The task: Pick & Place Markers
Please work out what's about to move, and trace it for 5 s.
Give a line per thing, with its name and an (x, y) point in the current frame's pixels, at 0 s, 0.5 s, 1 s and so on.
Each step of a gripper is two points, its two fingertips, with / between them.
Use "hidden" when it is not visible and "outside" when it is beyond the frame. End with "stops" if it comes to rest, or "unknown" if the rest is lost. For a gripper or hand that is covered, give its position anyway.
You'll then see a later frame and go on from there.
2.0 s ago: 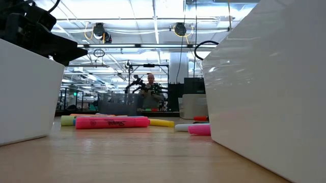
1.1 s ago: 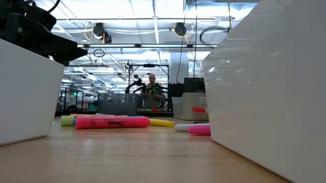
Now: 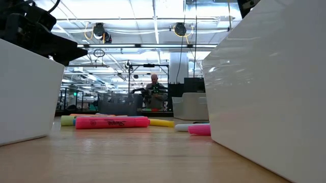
gray marker: hidden hidden hidden hidden hidden hidden hidden hidden (215, 115) (215, 113) (216, 105)
robot's right gripper: outside (292, 46)/(285, 48) outside outside (246, 86)/(237, 85) (247, 114)/(238, 113) (242, 137)/(232, 133) (229, 140)/(225, 138) (219, 132)/(218, 132) (223, 136)/(222, 135) (224, 115)/(223, 115)

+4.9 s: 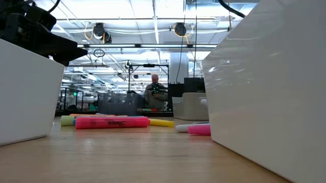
robot's right gripper: (223, 117)/(222, 117) (230, 91)/(229, 91) outside outside (307, 34)/(293, 39) (308, 33)/(293, 39) outside/(305, 17) outside/(297, 15) outside/(266, 11) (165, 33)/(165, 33) (172, 126)/(172, 126)

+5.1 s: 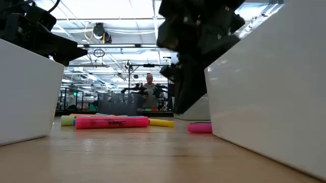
white plastic bin: (275, 90) (277, 91) (277, 91) (277, 91) (277, 91) (277, 91) (277, 91) (274, 91) (269, 90) stops
black-capped marker: (214, 125) (214, 125) (214, 125) (214, 125) (214, 125) (214, 125) (214, 125) (206, 125) (196, 125) stops
robot's right gripper: (171, 118)/(171, 118) (171, 94)/(171, 94) (233, 95)/(233, 95) (268, 144)/(268, 144) (235, 132)/(235, 132) (210, 112)/(210, 112) (234, 130)/(234, 130) (204, 133)/(204, 133) (216, 116)/(216, 116) (232, 127)/(232, 127) (235, 151)/(235, 151)

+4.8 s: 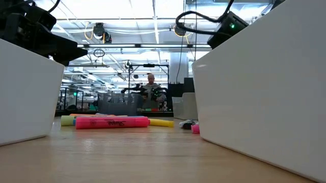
white plastic bin: (269, 90) (265, 90) (254, 89) (246, 88) (246, 88) (243, 89) (242, 89) (247, 90) (258, 91) (270, 88) (277, 89)
pink-capped marker: (220, 129) hidden hidden hidden hidden hidden hidden hidden hidden (187, 123) (187, 123)
gray marker with blue cap: (188, 123) (188, 123) hidden hidden hidden hidden hidden hidden (172, 123) stops
black-capped marker: (196, 125) (196, 125) hidden hidden hidden hidden hidden hidden hidden (178, 124) (178, 124)
robot's right gripper: (238, 142)/(238, 142) (207, 140)/(207, 140) (185, 133)/(185, 133) (182, 114)/(182, 114) (192, 77)/(192, 77) (211, 101)/(211, 101) (225, 49)/(225, 49) (231, 77)/(231, 77) (222, 110)/(222, 110) (300, 122)/(300, 122) outside

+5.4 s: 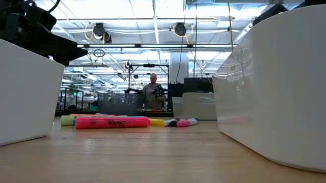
white plastic bin: (277, 89) (277, 89) (287, 92) (289, 93) stops
pink-capped marker: (187, 123) (187, 123) (187, 123) (187, 123) (187, 123) (187, 123) (189, 123) (191, 123) (192, 123) (199, 124) (204, 125)
green-capped marker: (191, 121) (191, 121) (191, 121) (191, 121) (191, 121) (191, 121) (193, 121) (197, 121) stops
robot's right gripper: outside outside outside outside (182, 33)/(180, 34) (174, 109)/(171, 107) (179, 128)/(174, 125) (181, 130)/(177, 128) (180, 130)/(174, 126) (184, 119)/(176, 113) (192, 119)/(183, 115)

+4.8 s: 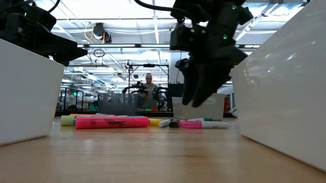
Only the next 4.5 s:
white plastic bin: (289, 93) (293, 94) (297, 96) (296, 97) stops
pink-capped marker: (204, 125) (204, 125) (204, 125) (204, 125) (204, 125) (203, 118) (200, 106) (198, 95) (234, 67) (294, 27)
robot's right gripper: (188, 112)/(180, 108) (195, 127)/(186, 122) (198, 130)/(189, 126) (194, 108)/(186, 105) (184, 105)/(179, 102) (188, 134)/(182, 130) (186, 135)/(184, 133) (182, 120)/(181, 119) (224, 27)/(222, 28) outside/(316, 2)

